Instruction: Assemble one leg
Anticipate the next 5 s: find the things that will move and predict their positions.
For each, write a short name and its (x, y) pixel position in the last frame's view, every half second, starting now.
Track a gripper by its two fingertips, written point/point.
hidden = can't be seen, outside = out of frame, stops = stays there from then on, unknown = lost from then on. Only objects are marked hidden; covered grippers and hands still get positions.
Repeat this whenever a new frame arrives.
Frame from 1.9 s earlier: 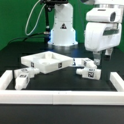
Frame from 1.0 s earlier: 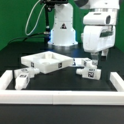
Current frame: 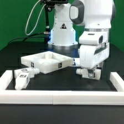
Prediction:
white table leg: (90, 73) (95, 65) (100, 57) (103, 58) (106, 60) (105, 63) stops
gripper: (93, 77)/(99, 72) (95, 76)/(97, 74) (105, 59)/(108, 58) (110, 58)/(114, 57) (111, 61)/(116, 60) (107, 66)/(112, 65) (105, 66)/(112, 64) (82, 48)/(92, 45) (74, 53)/(84, 49) (48, 50)/(61, 46) (32, 55)/(46, 51)

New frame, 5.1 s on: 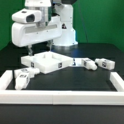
white square tabletop: (47, 62) (47, 62) (46, 62) (47, 60) (65, 52) (78, 60) (78, 62) (82, 74) (84, 78) (91, 82) (94, 82)
gripper: (33, 55)/(46, 51) (22, 67)/(35, 63) (24, 68)/(33, 65) (29, 65)/(30, 65) (48, 52)/(49, 52) (53, 60)/(54, 60) (53, 62)/(54, 62) (56, 70)/(58, 70) (56, 78)/(58, 78) (63, 85)/(65, 85) (65, 85)/(67, 85)

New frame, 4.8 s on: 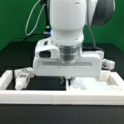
gripper: (66, 85)/(67, 85) (62, 84)/(71, 84) (69, 63)/(88, 63) (77, 62)/(95, 60) (100, 58)/(114, 54) (105, 55)/(118, 53) (104, 55)/(117, 52) (104, 56)/(116, 53) (106, 60)/(117, 57) (104, 64)/(115, 61) (104, 66)/(113, 64)

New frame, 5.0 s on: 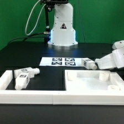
white table leg: (106, 64) (108, 56) (107, 48) (108, 49) (107, 46) (110, 46) (115, 51) (115, 58) (115, 60) (113, 65) (116, 72)
gripper: (104, 66)/(113, 64) (108, 57)/(114, 56) (106, 48)/(113, 47) (107, 44)/(114, 42) (103, 39)/(111, 38) (114, 39)/(123, 38) (111, 41)/(120, 41) (112, 52)/(121, 52) (110, 54)/(118, 54) (109, 60)/(118, 59) (113, 66)/(121, 65)

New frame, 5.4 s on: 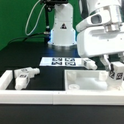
white table leg: (115, 76) (114, 76) (114, 76) (114, 76) (114, 76) (114, 76) (109, 76) (106, 76) (109, 76) (114, 76) (115, 76)
white square tabletop: (93, 82) (91, 82) (91, 82) (91, 82) (91, 82) (91, 82) (89, 82) (86, 81) (89, 82) (93, 82) (93, 82)
gripper: (112, 70)/(120, 69) (110, 70)/(118, 69) (105, 71)/(123, 69) (110, 71)/outside (105, 71)/outside (105, 71)/outside (94, 81)/(116, 75) (101, 79)/(111, 77) (104, 79)/(114, 79) (106, 77)/(114, 81) (109, 74)/(115, 78)

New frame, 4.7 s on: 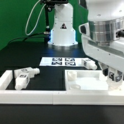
gripper: (107, 76)/(114, 80) (108, 74)/(117, 78) (104, 71)/outside (105, 73)/outside (110, 72)/(121, 71) (111, 72)/(122, 73) (112, 71)/(120, 74) (108, 70)/outside (107, 71)/outside (108, 76)/outside (111, 75)/(122, 75)

